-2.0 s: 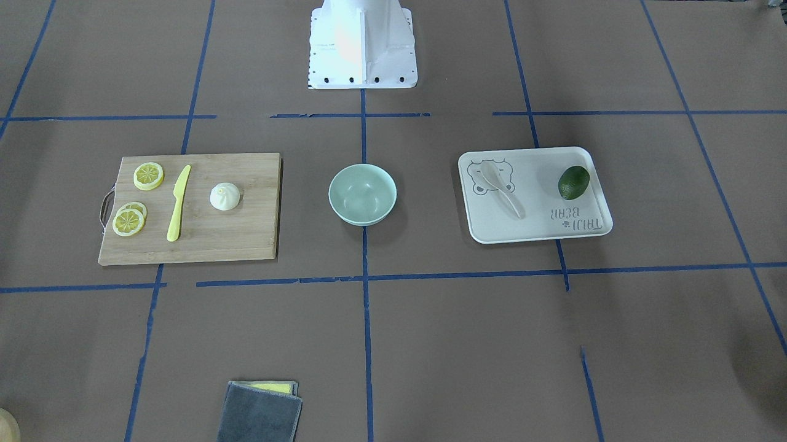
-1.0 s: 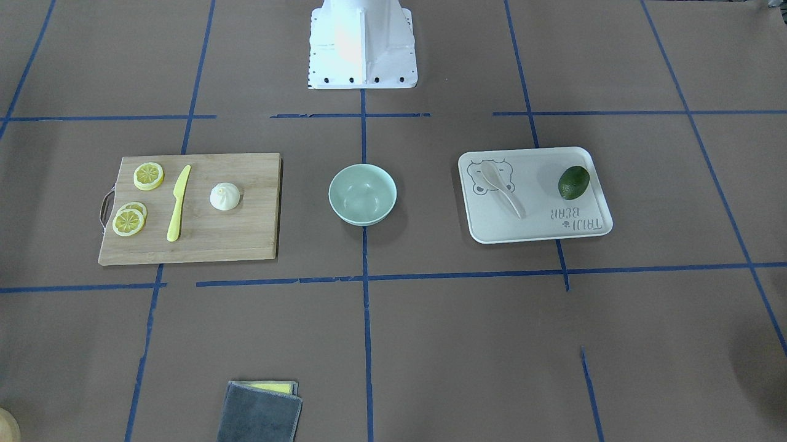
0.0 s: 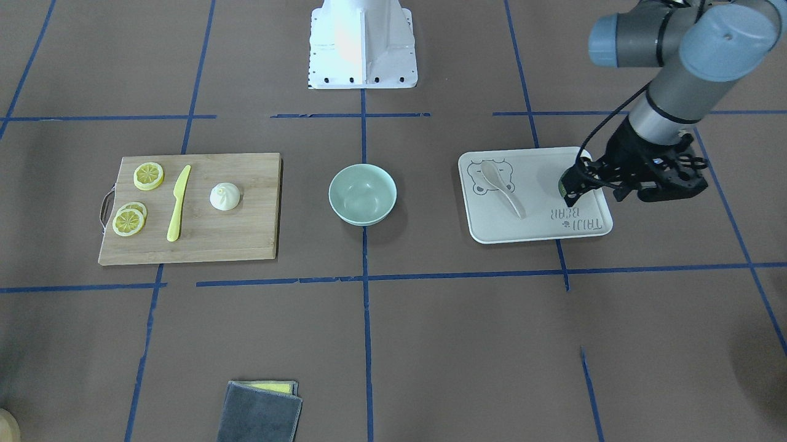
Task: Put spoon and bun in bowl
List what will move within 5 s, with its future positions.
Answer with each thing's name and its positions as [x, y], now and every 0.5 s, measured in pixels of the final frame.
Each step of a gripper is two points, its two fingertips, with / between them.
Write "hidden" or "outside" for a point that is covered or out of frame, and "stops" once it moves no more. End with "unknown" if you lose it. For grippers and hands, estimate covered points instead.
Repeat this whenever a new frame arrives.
white spoon: [499, 187] [499, 187] [499, 187] [499, 187] [499, 187] [499, 187] [500, 186] [506, 183] [478, 183] [453, 185] [430, 188]
robot's left gripper: [616, 199]/[571, 203] [557, 192]/[517, 202] [530, 196]/[494, 208] [524, 197]/[492, 208] [519, 195]/[491, 204] [514, 197]/[496, 203] [507, 195]/[501, 197] [513, 193]/[506, 195] [490, 198]/[483, 201] [455, 200]/[449, 203] [442, 200]/[436, 203]
robot's right gripper: outside outside outside [20, 227]/outside [32, 225]/outside [36, 227]/outside [66, 225]/[13, 230] [158, 212]/[108, 213] [229, 195]/[184, 196] [242, 192]/[199, 193] [240, 193]/[209, 194]

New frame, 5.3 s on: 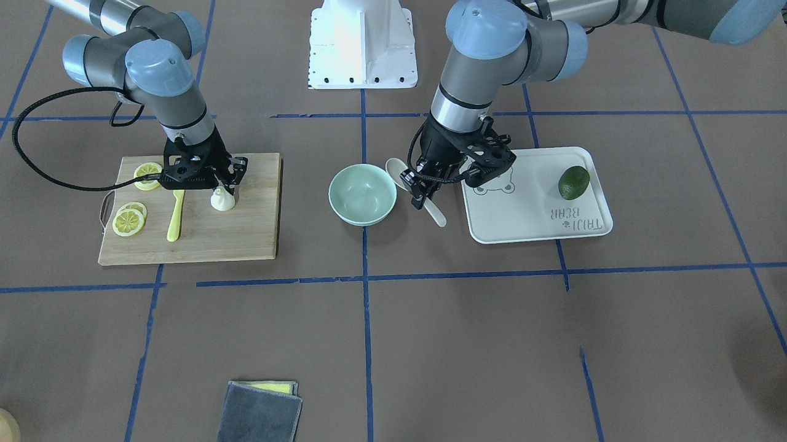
white spoon: [413, 190] [385, 195] [367, 200] [367, 205] stops
white bun: [223, 198] [217, 197] [213, 196] [216, 196] [221, 195] [273, 191] [325, 188] [377, 184] [370, 188] [360, 192] [350, 196]
robot's left gripper: [423, 204]/[417, 207] [388, 211]/[382, 214] [374, 209]/[367, 212] [377, 205]/[367, 209] [397, 192]/[364, 203] [444, 180]/[400, 189] [542, 203]/[490, 210] [659, 227]/[596, 230] [758, 250]/[687, 250] outside/[734, 254] outside
robot's right gripper: [232, 194]/[220, 195] [225, 194]/[219, 194] [222, 192]/[217, 192] [225, 191]/[220, 191] [227, 191]/[222, 191] [260, 182]/[255, 183] [333, 174]/[328, 175] [382, 179]/[377, 180] [384, 178]/[369, 180] [397, 172]/[353, 178] [398, 172]/[353, 177]

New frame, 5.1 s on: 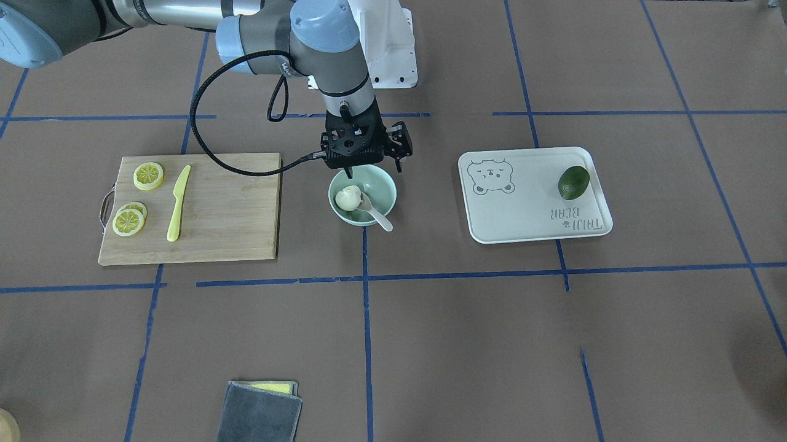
robot's right gripper: [398, 172]/[353, 177] [373, 173]/[325, 179] [249, 173]/[193, 178] [84, 183]/[21, 194] outside outside outside outside outside stops

